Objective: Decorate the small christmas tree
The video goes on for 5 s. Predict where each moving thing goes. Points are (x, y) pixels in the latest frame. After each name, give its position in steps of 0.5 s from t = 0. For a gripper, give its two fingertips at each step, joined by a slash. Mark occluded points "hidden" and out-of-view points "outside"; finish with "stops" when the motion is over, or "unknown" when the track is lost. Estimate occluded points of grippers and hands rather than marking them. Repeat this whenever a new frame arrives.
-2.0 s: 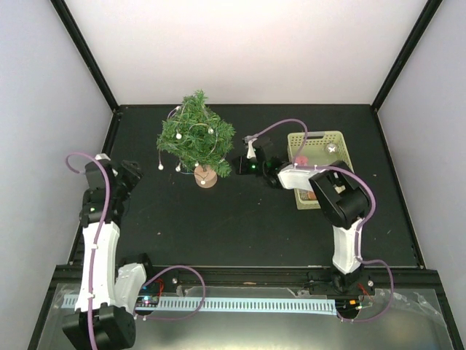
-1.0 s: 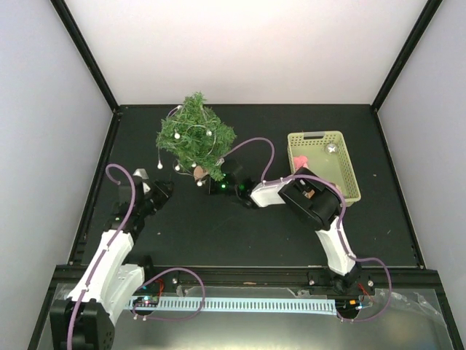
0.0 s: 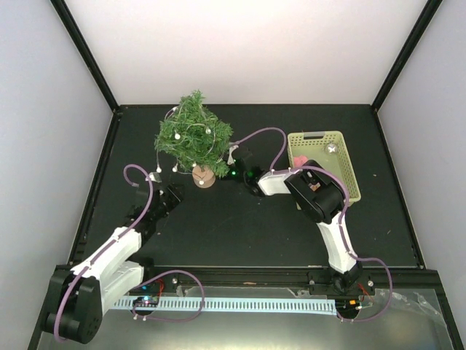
small green christmas tree: (194, 139) (173, 157) stops
robot's left gripper: (177, 192)/(183, 186) (168, 194)/(176, 186) (166, 198)/(172, 189) (169, 211)/(172, 199) (174, 208)/(176, 197) (159, 195)/(162, 185) (153, 192)/(156, 181) (153, 189)/(156, 178) (157, 192)/(159, 181) stops
robot's right gripper: (211, 167)/(213, 167) (194, 187)/(196, 187) (201, 189)/(206, 188) (210, 183)/(215, 182) (223, 162)/(228, 160) (216, 144)/(221, 139) (208, 124)/(215, 123) (188, 130)/(198, 131) (187, 139)/(198, 141) (188, 146)/(199, 147) (199, 152)/(208, 152)

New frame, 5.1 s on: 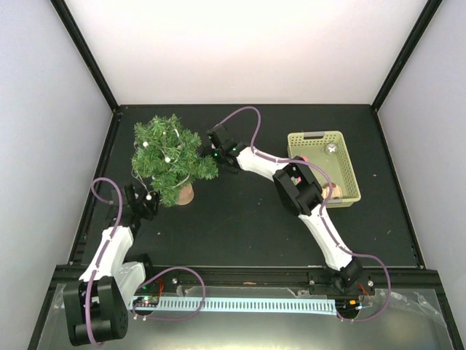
clear battery box of string lights: hidden hidden hidden hidden hidden hidden (208, 155) (209, 146) (210, 154) (206, 159) (204, 166)
robot's left gripper: (159, 199)/(161, 188) (163, 205)/(165, 193) (168, 209)/(170, 197) (170, 200)/(172, 190) (168, 194)/(169, 184) (167, 194)/(169, 184) (167, 195)/(168, 185) (166, 198)/(168, 187) stops
robot's right gripper: (203, 156)/(212, 156) (212, 147)/(221, 143) (215, 164)/(215, 150) (219, 172)/(216, 158) (214, 170)/(212, 158) (213, 165)/(212, 160) (223, 158)/(223, 154) (219, 151)/(221, 148) (220, 162)/(222, 160) (212, 177)/(215, 177) (204, 171)/(206, 171)

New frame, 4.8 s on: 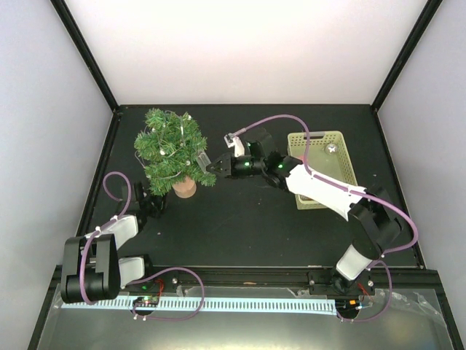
small green christmas tree: (175, 152) (175, 152) (175, 152) (178, 151) (185, 146) stops
clear battery box of string lights: (203, 161) (205, 175) (199, 184) (199, 187) (208, 180) (210, 179) (210, 179) (211, 178) (213, 174) (211, 175) (202, 182)
robot's left gripper: (167, 200)/(168, 189) (167, 199)/(168, 189) (167, 199)/(169, 188) (173, 200)/(174, 190) (187, 197)/(189, 188) (183, 197)/(185, 187) (178, 197)/(180, 188) stops
robot's right gripper: (207, 169)/(210, 170) (207, 183)/(210, 184) (198, 186)/(202, 187) (207, 185)/(215, 184) (224, 188)/(233, 184) (216, 184)/(224, 181) (207, 181)/(215, 178) (210, 179)/(213, 178) (213, 176)/(215, 176) (211, 176)/(213, 177) (202, 184)/(204, 185)

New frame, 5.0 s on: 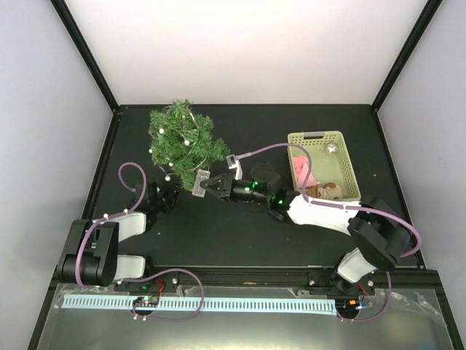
clear battery box of string lights: (201, 183) (199, 185) (197, 187) (200, 192) (207, 192) (207, 191) (207, 190) (213, 187) (217, 176) (215, 180) (222, 177)
robot's right gripper: (201, 184)/(203, 186) (196, 184)/(198, 187) (195, 184)/(198, 188) (196, 188)/(201, 192) (201, 190)/(208, 192) (205, 191)/(214, 191) (204, 196)/(213, 195) (210, 195)/(214, 194) (216, 179)/(220, 178) (213, 186)/(217, 186) (219, 183)/(223, 183)

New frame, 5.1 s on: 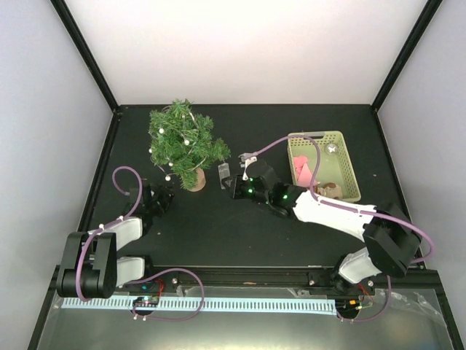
clear battery box of string lights: (224, 176) (229, 165) (226, 162) (217, 174) (208, 186) (205, 189) (206, 184) (207, 179) (209, 175) stops
robot's right gripper: (223, 181)/(227, 181) (229, 165)/(233, 165) (224, 168)/(228, 168) (211, 186)/(214, 186) (204, 193)/(207, 194) (202, 197)/(206, 198) (209, 183)/(213, 183) (201, 194)/(204, 194) (197, 193)/(203, 192) (201, 193)/(208, 191) (223, 185)/(247, 176)

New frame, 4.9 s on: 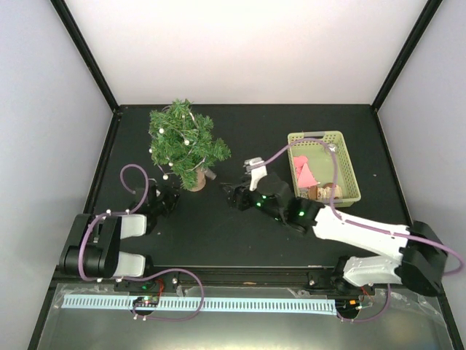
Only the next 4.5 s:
small green christmas tree: (186, 145) (194, 136) stops
clear battery box of string lights: (208, 173) (218, 170) (216, 169) (227, 159) (224, 165) hidden hidden (223, 157) (225, 157) (224, 161)
robot's left gripper: (178, 197)/(182, 188) (197, 189)/(200, 182) (202, 187)/(206, 180) (172, 196)/(183, 181) (144, 184)/(166, 172) (149, 160)/(177, 165) (141, 165)/(172, 170) stops
robot's right gripper: (221, 186)/(241, 179) (238, 187)/(264, 178) (260, 176)/(288, 172) (290, 147)/(316, 147) (325, 142)/(338, 142) (330, 149)/(343, 147) (326, 148)/(340, 146) (327, 151)/(341, 148) (331, 151)/(342, 148) (306, 132)/(320, 128)

